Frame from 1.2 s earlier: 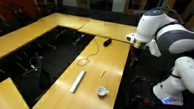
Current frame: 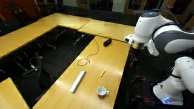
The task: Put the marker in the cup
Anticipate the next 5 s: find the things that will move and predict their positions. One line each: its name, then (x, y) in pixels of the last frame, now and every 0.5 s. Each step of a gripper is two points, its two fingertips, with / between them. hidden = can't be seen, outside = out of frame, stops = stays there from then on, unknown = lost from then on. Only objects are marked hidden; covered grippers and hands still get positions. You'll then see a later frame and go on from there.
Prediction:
yellow marker: (103, 73) (103, 73) (103, 73) (103, 73) (103, 73) (103, 73) (103, 73) (103, 73) (103, 73) (102, 75) (102, 77)
gripper: (130, 58)/(131, 67) (118, 59)/(122, 66) (112, 61)/(116, 67) (111, 62)/(116, 69) (106, 65)/(111, 70) (101, 68)/(106, 72) (101, 72)/(106, 75) (101, 72)/(105, 75) (101, 74)/(104, 75) (101, 74)/(102, 75) (101, 80)/(102, 80)

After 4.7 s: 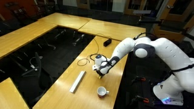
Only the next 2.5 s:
yellow marker: (102, 75) (102, 78) (103, 80) (103, 83) (102, 87) (101, 91)
gripper: (100, 76)/(102, 77) (101, 81)/(103, 81) (104, 83)/(106, 82) (103, 86)/(105, 86) (103, 89)/(104, 88) (100, 89)/(105, 88)

